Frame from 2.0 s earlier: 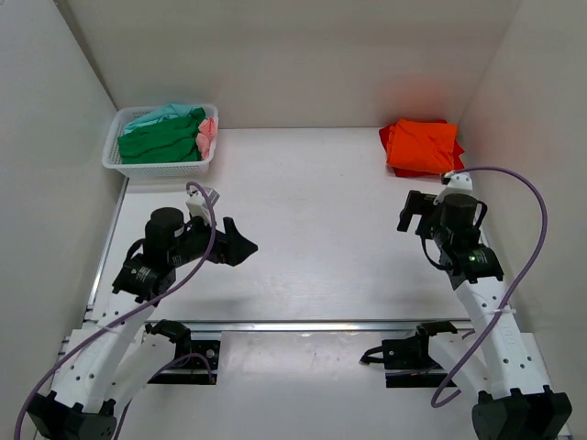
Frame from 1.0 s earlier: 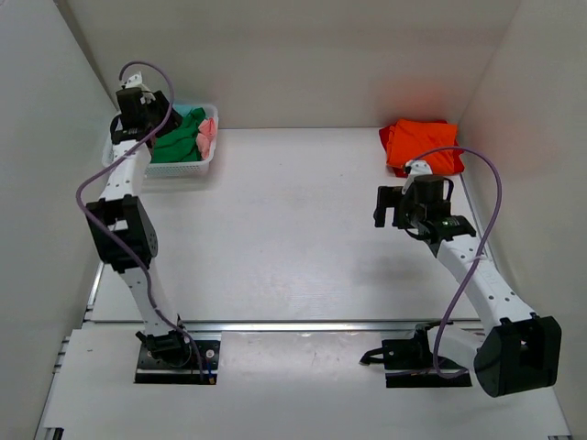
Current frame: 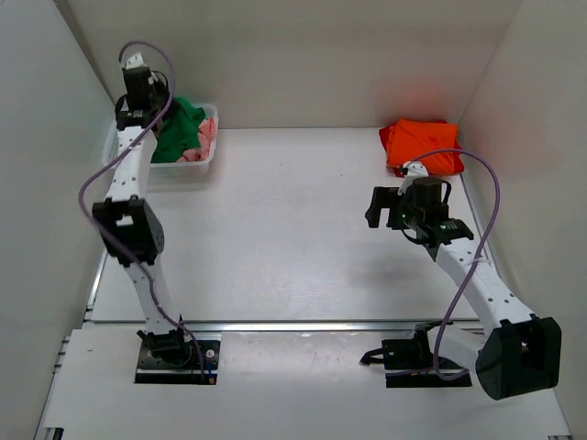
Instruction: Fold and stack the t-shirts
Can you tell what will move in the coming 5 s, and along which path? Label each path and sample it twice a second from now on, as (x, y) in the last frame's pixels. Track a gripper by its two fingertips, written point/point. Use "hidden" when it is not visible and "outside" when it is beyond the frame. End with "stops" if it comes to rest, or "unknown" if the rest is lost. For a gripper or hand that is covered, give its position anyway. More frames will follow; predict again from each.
green t-shirt: (172, 130) (296, 182) (310, 259) (310, 263) (294, 265) (291, 266) (289, 266) (288, 266) (288, 266) (296, 264) (307, 257)
robot's left gripper: (180, 102)/(180, 102) (252, 120)/(252, 120) (247, 200)/(247, 200) (242, 209)/(242, 209) (212, 217)/(212, 217) (211, 231)/(211, 231) (196, 236)/(211, 228) (211, 251)/(224, 246) (199, 263)/(212, 258) (197, 260)/(207, 256) (196, 249)/(205, 245)
robot's right gripper: (367, 215)/(397, 213) (373, 222)/(401, 223) (351, 245)/(361, 244) (366, 265)/(388, 265) (365, 269)/(385, 272) (351, 268)/(367, 272) (354, 268)/(354, 268) (353, 268)/(353, 268) (355, 264)/(355, 264) (372, 241)/(372, 241) (381, 235)/(381, 235)

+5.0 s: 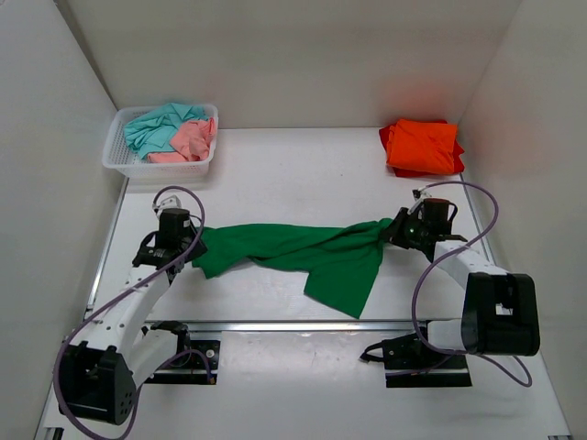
green t-shirt: (306, 258) (316, 251) (316, 251) (316, 250) (316, 251) (296, 244) (315, 202) (332, 228) (330, 258) stops
robot's left gripper: (195, 247)/(204, 243) (214, 268)/(224, 265) (211, 275)/(224, 271) (220, 268)/(220, 268) (220, 261)/(220, 261) (220, 247)/(220, 247) (196, 139)/(196, 139) (202, 160)/(202, 160) (216, 244)/(228, 237) (244, 277)/(259, 275) (257, 284)/(270, 284)
robot's right gripper: (380, 235)/(380, 235) (391, 221)/(391, 221) (389, 222)/(389, 222) (379, 229)/(398, 234) (346, 281)/(371, 282) (353, 287)/(353, 287) (450, 160)/(450, 160) (435, 174)/(435, 174) (378, 212)/(378, 212) (382, 208)/(382, 208) (383, 211)/(383, 211)

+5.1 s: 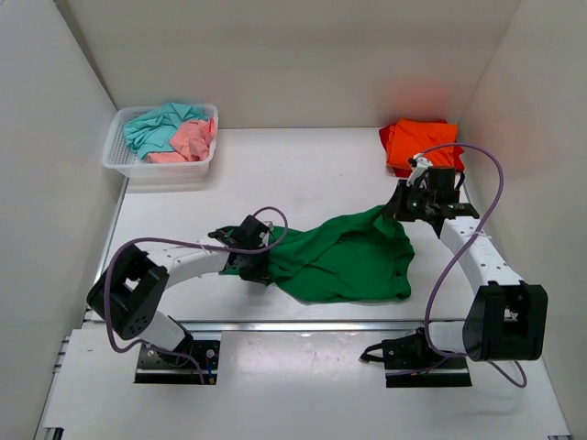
green t-shirt: (330, 259) (324, 236) (308, 184) (331, 216) (322, 223) (323, 199) (323, 199) (322, 198) (320, 196) (319, 188) (316, 179)
robot's left gripper: (266, 281)/(266, 281) (241, 171)/(241, 171) (187, 128)/(187, 128) (200, 126)/(200, 126) (235, 150)/(235, 150) (221, 162)/(230, 159) (221, 248)/(236, 245) (225, 253)/(239, 251) (228, 248)/(228, 248) (217, 239)/(217, 239) (226, 129)/(226, 129)
robot's right gripper: (383, 211)/(383, 211) (415, 162)/(415, 162) (477, 128)/(477, 128) (454, 109)/(454, 109) (375, 127)/(375, 127) (387, 140)/(413, 146) (390, 223)/(407, 227) (390, 253)/(414, 260) (403, 244)/(403, 244) (404, 225)/(404, 225) (402, 107)/(402, 107)

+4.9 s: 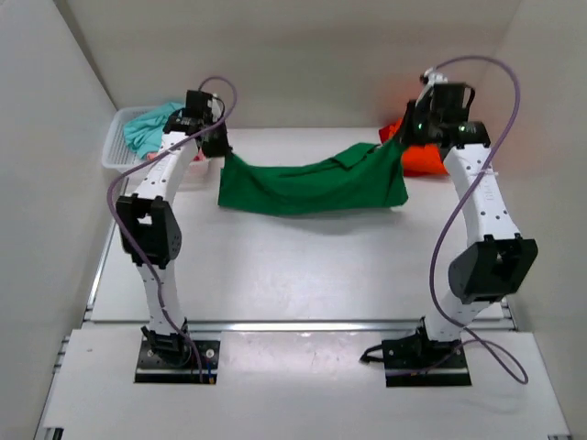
green t-shirt: (319, 182) (305, 164) (306, 221) (307, 229) (307, 228) (321, 142) (301, 178) (306, 227) (308, 144) (314, 153) (319, 210)
robot's left gripper: (229, 153)/(229, 153) (218, 178)/(218, 178) (215, 237)/(215, 237) (211, 251)/(211, 251) (211, 241)/(211, 241) (212, 103)/(212, 103) (209, 199)/(209, 199) (215, 153)/(215, 153) (196, 62)/(196, 62) (222, 213)/(222, 213) (220, 251)/(220, 251)
robot's right gripper: (397, 136)/(397, 136) (412, 169)/(412, 169) (397, 228)/(397, 228) (389, 256)/(389, 256) (393, 230)/(393, 230) (422, 85)/(422, 85) (413, 174)/(413, 174) (407, 132)/(407, 132) (469, 47)/(469, 47) (388, 202)/(388, 202) (389, 250)/(389, 250)

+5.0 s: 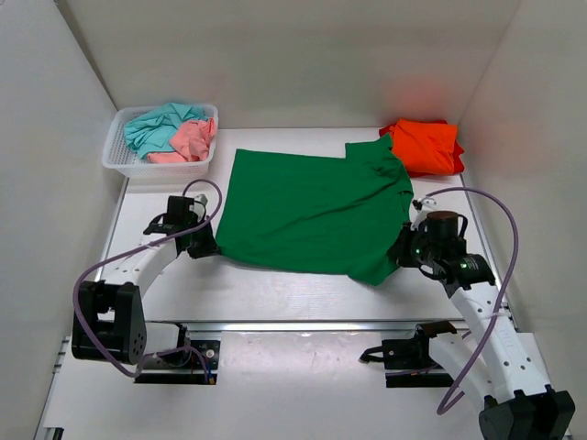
green t-shirt: (319, 211) (321, 214) (323, 218) (323, 218) (322, 209) (322, 205) (322, 204) (322, 203) (322, 204) (315, 221) (307, 238)
robot's left gripper: (219, 251)/(219, 251) (217, 247)/(217, 247) (215, 243)/(215, 243) (220, 233)/(220, 233) (226, 221)/(226, 221) (226, 221)/(226, 221) (226, 219)/(226, 219) (221, 209)/(235, 206) (240, 211)/(243, 211) (241, 250)/(243, 250) (231, 285)/(233, 285)
robot's right gripper: (388, 253)/(388, 253) (390, 278)/(390, 278) (409, 294)/(409, 294) (393, 275)/(393, 275) (397, 238)/(397, 238) (398, 220)/(398, 220) (402, 211)/(402, 211) (402, 208)/(407, 210) (387, 212)/(397, 215) (367, 245)/(377, 247) (352, 278)/(361, 279)

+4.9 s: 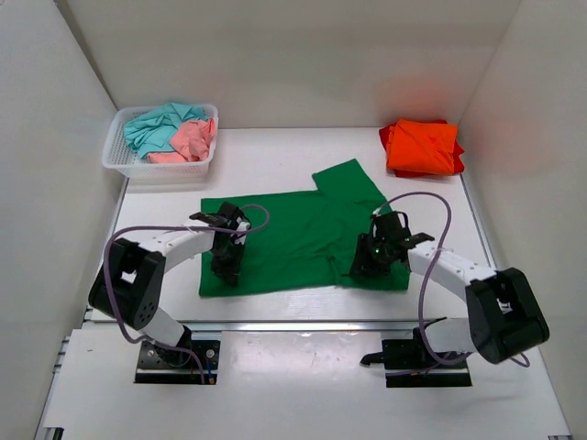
green t-shirt: (307, 236) (307, 246) (307, 248) (307, 248) (307, 248) (307, 249) (305, 253) (303, 259) (303, 265) stops
robot's left gripper: (233, 283)/(234, 283) (212, 250)/(220, 250) (195, 219)/(210, 217) (200, 207)/(214, 204) (212, 203)/(212, 203) (213, 204)/(213, 204) (212, 214)/(212, 214) (208, 215)/(208, 215) (203, 237)/(203, 237) (199, 236)/(199, 236) (199, 233)/(199, 233)
robot's right gripper: (352, 273)/(361, 274) (363, 252)/(372, 255) (373, 200)/(387, 204) (377, 181)/(392, 184) (368, 191)/(383, 193) (373, 197)/(373, 197) (381, 203)/(381, 203) (380, 235)/(380, 235) (382, 251)/(382, 251) (385, 254)/(385, 254) (387, 258)/(387, 258)

